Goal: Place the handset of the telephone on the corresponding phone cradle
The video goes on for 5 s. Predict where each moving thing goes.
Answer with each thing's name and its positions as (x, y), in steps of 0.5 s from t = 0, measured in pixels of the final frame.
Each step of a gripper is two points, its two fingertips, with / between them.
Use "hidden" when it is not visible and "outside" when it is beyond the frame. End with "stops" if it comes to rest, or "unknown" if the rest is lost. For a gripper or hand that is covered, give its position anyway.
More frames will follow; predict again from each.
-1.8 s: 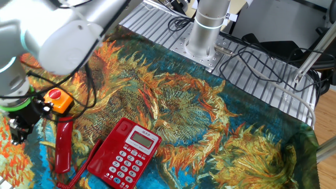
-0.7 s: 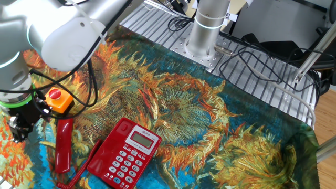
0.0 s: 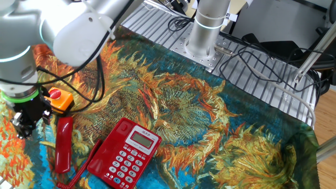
gripper: (32, 138)/(46, 125) (29, 139)/(47, 124) (26, 138)/(48, 123) (24, 137)/(47, 122) (26, 136)/(50, 122) (40, 126)/(63, 113) (44, 126)/(67, 115) (51, 129)/(74, 120) (51, 135)/(75, 127) (49, 140)/(73, 133) (51, 143)/(75, 136)

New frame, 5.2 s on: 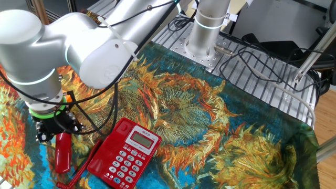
red telephone handset: (64, 144) (61, 142) (57, 139) (55, 137) (58, 139) (60, 139) (65, 138) (67, 139) (71, 139) (74, 139) (74, 140)
gripper: (51, 143)/(75, 136) (55, 142)/(72, 137) (55, 141)/(69, 136) (47, 135)/(61, 129) (48, 135)/(63, 130) (53, 132)/(68, 130) (57, 131)/(72, 130) (60, 132)/(75, 131) (64, 131)/(79, 130) (68, 131)/(83, 131) (70, 131)/(84, 132)

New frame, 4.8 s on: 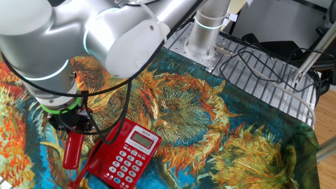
red telephone handset: (75, 139) (74, 141) (69, 142) (66, 143) stops
gripper: (70, 131)/(84, 132) (69, 133)/(84, 133) (63, 134)/(77, 135) (61, 135)/(75, 135) (56, 138)/(71, 137) (59, 137)/(73, 135) (57, 138)/(71, 137) (55, 138)/(74, 136) (50, 138)/(75, 134) (50, 137)/(75, 134) (48, 140)/(73, 131)

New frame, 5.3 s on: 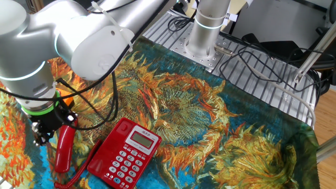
red telephone handset: (66, 144) (66, 144) (66, 144) (66, 144) (66, 144) (64, 145) (62, 145) (65, 143) (72, 140) (82, 139) (90, 140)
gripper: (50, 143)/(71, 128) (54, 146)/(66, 125) (60, 148)/(59, 126) (68, 148)/(54, 131) (74, 149)/(54, 137) (76, 149)/(56, 140) (71, 148)/(58, 142) (71, 144)/(60, 137) (78, 142)/(68, 134) (89, 142)/(79, 133) (99, 145)/(90, 135)

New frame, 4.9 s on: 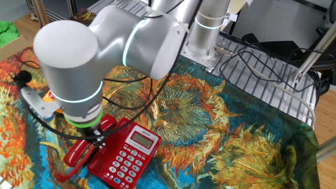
red telephone handset: (89, 140) (95, 141) (95, 141) (94, 141) (97, 141) (102, 143) (104, 143) (106, 144) (108, 144) stops
gripper: (97, 144)/(88, 135) (102, 144)/(93, 135) (102, 144)/(93, 135) (101, 145)/(92, 136) (105, 144)/(95, 136) (109, 147)/(101, 138) (111, 146)/(102, 138) (114, 146)/(104, 139) (114, 146)/(104, 139) (115, 145)/(106, 138) (119, 148)/(103, 134)

